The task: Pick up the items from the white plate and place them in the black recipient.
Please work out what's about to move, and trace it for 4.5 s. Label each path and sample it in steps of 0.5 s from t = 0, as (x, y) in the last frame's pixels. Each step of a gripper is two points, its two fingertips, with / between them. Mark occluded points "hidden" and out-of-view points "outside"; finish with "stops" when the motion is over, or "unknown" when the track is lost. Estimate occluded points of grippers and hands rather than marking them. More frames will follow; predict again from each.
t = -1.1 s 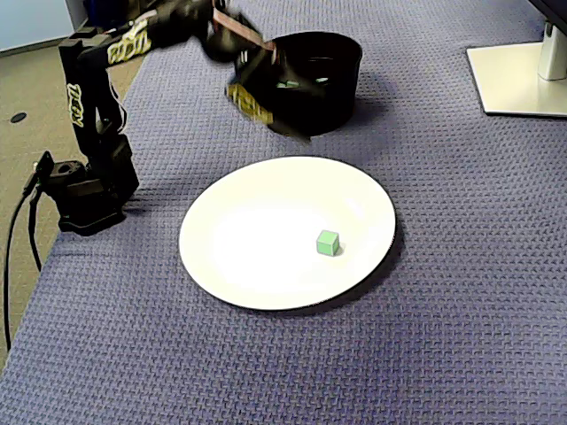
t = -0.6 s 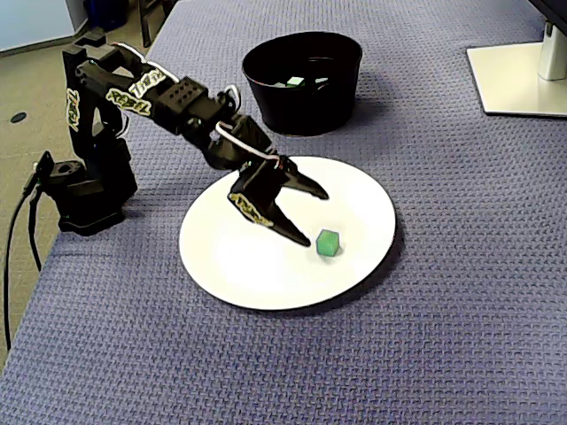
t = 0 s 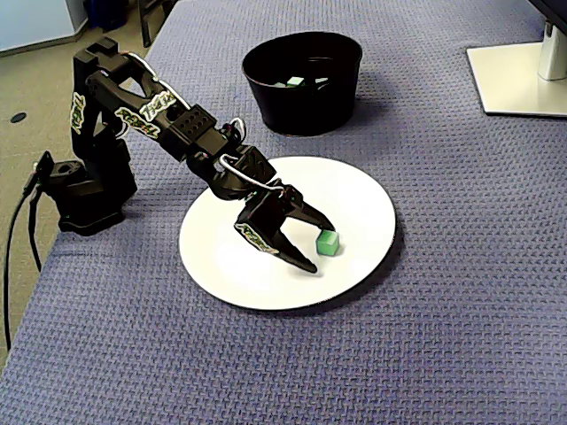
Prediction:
small green cube: (328, 243) (326, 205) (311, 88) (296, 24) (306, 73) (307, 82) stops
gripper: (321, 274)/(341, 249) (331, 263)/(333, 260) (294, 12)/(296, 9) (292, 77)/(294, 75) (275, 11)/outside (260, 53)/(274, 22) (244, 171)/(248, 160) (237, 174)/(240, 167) (212, 176)/(214, 169) (180, 191)/(181, 186)

